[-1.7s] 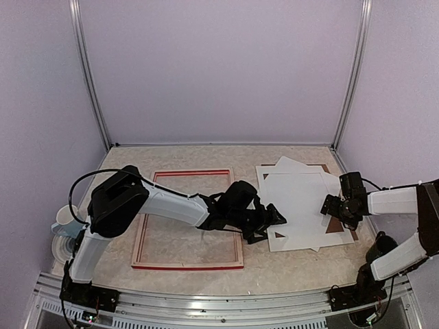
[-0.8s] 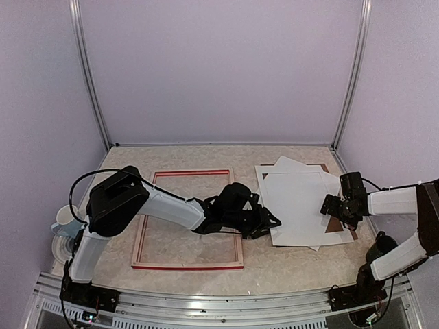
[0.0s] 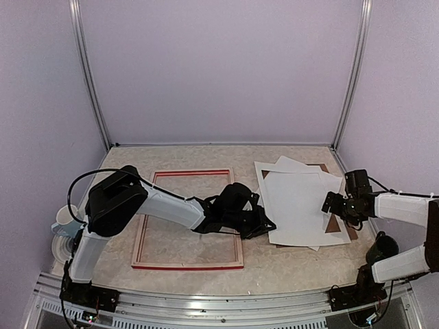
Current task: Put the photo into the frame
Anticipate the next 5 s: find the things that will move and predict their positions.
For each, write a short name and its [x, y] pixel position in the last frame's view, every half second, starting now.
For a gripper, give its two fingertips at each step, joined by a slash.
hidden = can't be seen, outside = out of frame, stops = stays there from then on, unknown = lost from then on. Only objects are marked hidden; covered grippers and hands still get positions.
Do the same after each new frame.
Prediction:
white mat border: [299, 203] [284, 200] [264, 198] [238, 201] [219, 204] [207, 207] [201, 209] [199, 204] [197, 197] [192, 199] [189, 205]
robot's left gripper: [274, 228]/[275, 228] [272, 212]/[272, 212] [237, 218]/[237, 218] [202, 225]/[202, 225] [183, 227]/[183, 227] [168, 230]/[168, 230] [160, 232]/[160, 232] [155, 234]/[155, 234] [160, 216]/[161, 216] [154, 217]/[155, 217] [145, 229]/[146, 229]
robot's right gripper: [324, 205]/[346, 215] [326, 197]/[348, 207] [322, 195]/[344, 205] [314, 194]/[334, 203] [307, 196]/[328, 205] [303, 196]/[325, 203] [305, 196]/[327, 202] [305, 195]/[328, 200] [296, 192]/[318, 195] [293, 194]/[315, 197] [292, 195]/[314, 197]

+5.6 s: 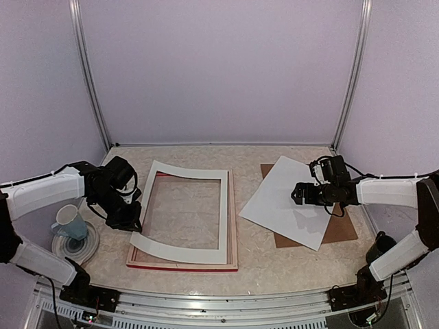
robot's left gripper: [140, 230]/[141, 230] [142, 230]/[143, 230] [141, 227]/[142, 227] [140, 228]/[141, 228] [141, 233]/[142, 233] [140, 232]/[142, 232] [142, 230]/[144, 229] [142, 231]/[146, 231] [136, 230]/[148, 229] [126, 221]/[150, 220] [124, 215]/[145, 214]

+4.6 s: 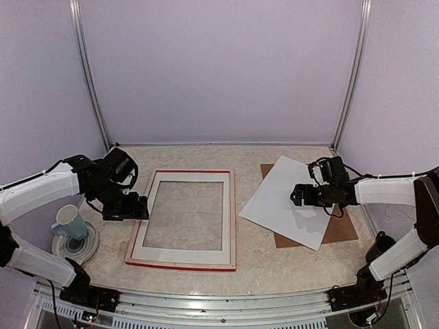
robot's left gripper: [123, 218]/[148, 217] [126, 213]/[147, 210] [178, 176]/[200, 173] [226, 181]/[249, 180] [249, 194]/[270, 195] [256, 206]/[276, 207] [257, 213]/[274, 213] [256, 216]/[274, 217] stops
robot's right gripper: [291, 197]/[313, 198] [289, 198]/[311, 200] [298, 195]/[318, 202] [317, 193]/[336, 205] [330, 180]/[348, 194] [334, 176]/[349, 189] [332, 175]/[345, 188] [330, 171]/[342, 184] [328, 171]/[338, 184] [327, 168]/[337, 180] [321, 182]/[330, 194]

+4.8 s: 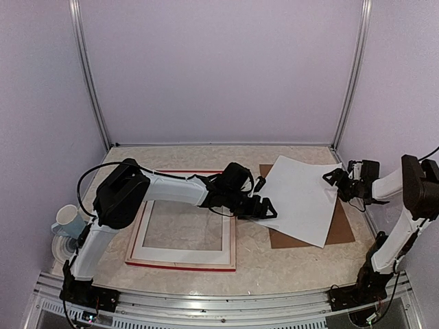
white mat border: [186, 216] [186, 216] [186, 216] [186, 216] [186, 216] [186, 216] [186, 216] [186, 216] [187, 216] [192, 217] [198, 217]
white photo sheet: [297, 199] [297, 199] [298, 199] [298, 198] [298, 197] [299, 197] [300, 194] [304, 188] [307, 187] [308, 182] [309, 178]
red wooden picture frame: [186, 218] [186, 218] [186, 218] [186, 218] [186, 218] [186, 218] [186, 218] [186, 218] [187, 218] [192, 219] [197, 220]
robot's left gripper: [259, 217]/[276, 217] [260, 217]/[276, 217] [260, 217]/[276, 216] [260, 218]/[276, 217] [260, 218]/[276, 217] [260, 217]/[277, 216] [253, 203]/[273, 202] [235, 198]/[257, 195] [229, 204]/[251, 201] [229, 210]/[251, 207] [239, 214]/[262, 211]
robot's right gripper: [324, 176]/[333, 188] [318, 185]/[327, 196] [315, 196]/[322, 205] [314, 200]/[318, 205] [315, 201]/[318, 205] [316, 203]/[317, 203] [317, 197]/[317, 198] [321, 185]/[321, 185] [327, 170]/[327, 171] [331, 161]/[331, 162] [332, 158]/[333, 159]

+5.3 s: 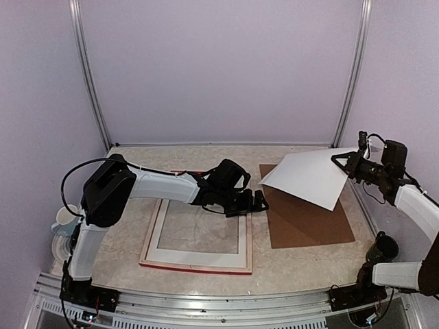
white photo sheet: [310, 175] [309, 170] [293, 166] [240, 175] [205, 191] [198, 205] [201, 213] [202, 214] stops
robot's left gripper: [246, 213]/[268, 208] [241, 212]/[263, 207] [191, 176]/[211, 166] [143, 187]/[162, 175] [130, 199]/[146, 184] [129, 197]/[145, 182] [130, 196]/[146, 181] [132, 198]/[147, 182] [136, 199]/[151, 183] [139, 202]/[154, 187] [140, 203]/[156, 188]
robot's right gripper: [333, 157]/[333, 158] [334, 152]/[335, 153] [318, 144]/[318, 145] [255, 150]/[256, 150] [210, 165]/[211, 166] [215, 201]/[216, 201] [219, 208]/[222, 209] [221, 212]/[226, 214] [219, 213]/[228, 216] [221, 215]/[234, 218] [223, 218]/[237, 220]

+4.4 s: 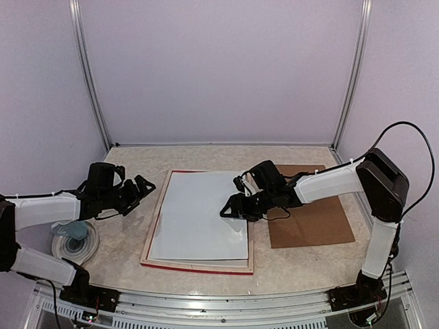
robot's left gripper: [139, 202]/[154, 186] [140, 202]/[156, 188] [141, 203]/[157, 188] [142, 203]/[157, 188] [150, 190]/[170, 178] [181, 194]/[203, 187] [230, 191]/[254, 189] [263, 197]/[290, 195] [258, 211]/[284, 210] [260, 212]/[285, 209] [264, 212]/[288, 208]
robot's right gripper: [221, 215]/[233, 218] [222, 217]/[236, 220] [225, 221]/[241, 221] [230, 216]/[252, 214] [246, 196]/[270, 195] [283, 188]/[304, 194] [313, 189]/[332, 200] [327, 193]/[345, 205] [327, 190]/[345, 202] [325, 194]/[342, 206] [328, 192]/[346, 204]

